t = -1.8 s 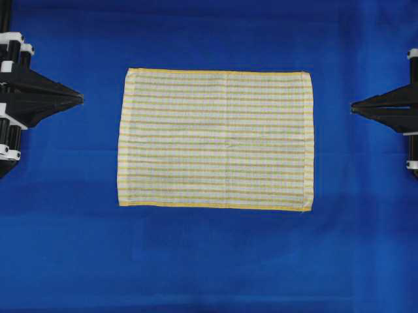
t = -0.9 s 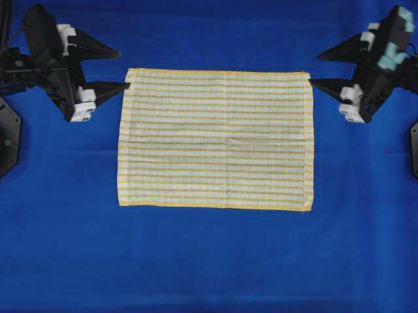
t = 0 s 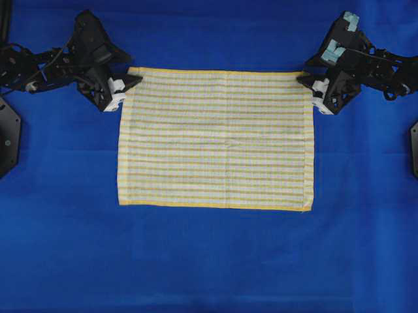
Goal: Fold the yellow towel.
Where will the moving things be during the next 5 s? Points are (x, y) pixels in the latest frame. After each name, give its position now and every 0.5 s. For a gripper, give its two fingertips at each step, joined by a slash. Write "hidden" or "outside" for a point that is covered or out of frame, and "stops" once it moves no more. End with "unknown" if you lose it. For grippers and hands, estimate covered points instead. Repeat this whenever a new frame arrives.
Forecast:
yellow checked towel: (216, 139) (218, 132) (219, 125) (219, 133) (219, 146) (219, 156) (217, 158) stops
robot's left gripper: (128, 59)/(139, 80) (134, 65)/(136, 69) (140, 58)/(142, 62) (143, 62)/(145, 67) (139, 106)/(139, 111) (133, 157)/(132, 163) (131, 163)/(131, 168) (134, 152)/(134, 168) (137, 134)/(138, 165) (136, 120)/(141, 149) (134, 113)/(141, 142)
robot's right gripper: (297, 80)/(310, 62) (298, 69)/(302, 65) (300, 54)/(304, 49) (304, 55)/(307, 51) (312, 98)/(314, 92) (310, 138)/(312, 132) (306, 157)/(307, 151) (303, 162)/(304, 155) (298, 164)/(302, 130) (298, 143)/(308, 113) (295, 141)/(306, 113)

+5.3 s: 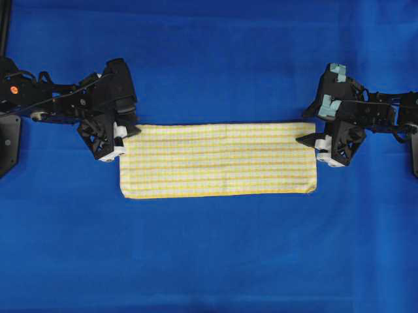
yellow checked towel: (218, 160) (217, 156) (219, 144) (223, 110) (236, 114) (250, 110) (260, 104) (256, 105) (252, 106) (245, 111) (237, 114)
robot's left gripper: (135, 120)/(138, 133) (137, 121)/(138, 124) (141, 110)/(142, 113) (142, 110)/(142, 114) (159, 147)/(158, 151) (217, 181)/(217, 186) (270, 194)/(270, 199) (282, 193)/(282, 197) (262, 191)/(262, 195) (243, 188)/(243, 192) (234, 188)/(234, 193)
robot's right gripper: (295, 142)/(305, 114) (299, 131)/(300, 127) (301, 117)/(302, 112) (311, 102)/(313, 96) (307, 61)/(309, 56) (287, 21)/(290, 17) (266, 4)/outside (264, 3)/outside (256, 9)/(259, 4) (234, 12)/(236, 7) (224, 20)/(226, 15)

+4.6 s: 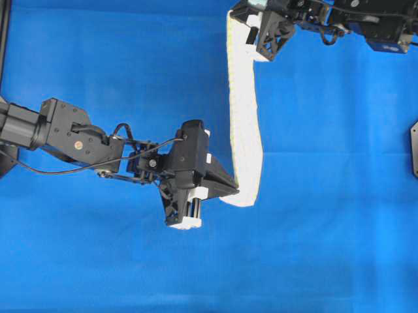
yellow checked towel: (244, 112) (235, 115) (227, 118) (220, 120) (220, 120) (220, 120) (220, 120) (220, 119) (220, 118) (220, 112) (220, 116)
robot's left gripper: (240, 187)/(240, 191) (234, 186)/(233, 196) (228, 176)/(226, 204) (186, 166)/(184, 196) (169, 87)/(176, 119) (172, 51)/(187, 85) (177, 13)/(197, 42) (181, 19)/(201, 45) (194, 31)/(196, 33) (193, 19)/(195, 22) (194, 14)/(196, 17)
robot's right gripper: (229, 13)/(231, 9) (224, 22)/(227, 18) (215, 44)/(230, 13) (232, 32)/(247, 4) (258, 38)/(274, 11) (252, 41)/(269, 15) (241, 40)/(261, 15) (237, 41)/(257, 18) (243, 35)/(246, 30) (242, 31)/(246, 27) (243, 24)/(247, 20)

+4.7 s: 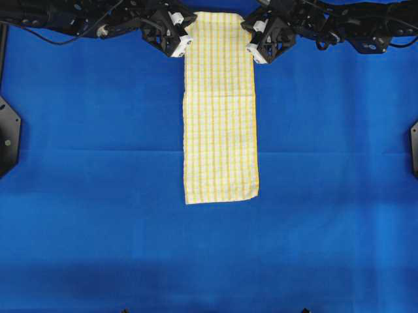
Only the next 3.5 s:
yellow checked towel: (219, 108) (220, 120) (220, 131) (220, 142) (220, 150) (220, 153) stops
robot's left gripper: (194, 13)/(196, 16) (198, 20)/(199, 23) (202, 65)/(203, 68) (196, 118)/(196, 122) (192, 157)/(192, 161) (195, 176)/(195, 180) (192, 178)/(191, 182) (192, 165)/(192, 199)
robot's right gripper: (242, 25)/(246, 20) (246, 26)/(251, 22) (251, 59)/(255, 54) (251, 106)/(254, 100) (250, 141)/(252, 135) (250, 161)/(252, 155) (246, 170)/(248, 163) (242, 188)/(250, 152)

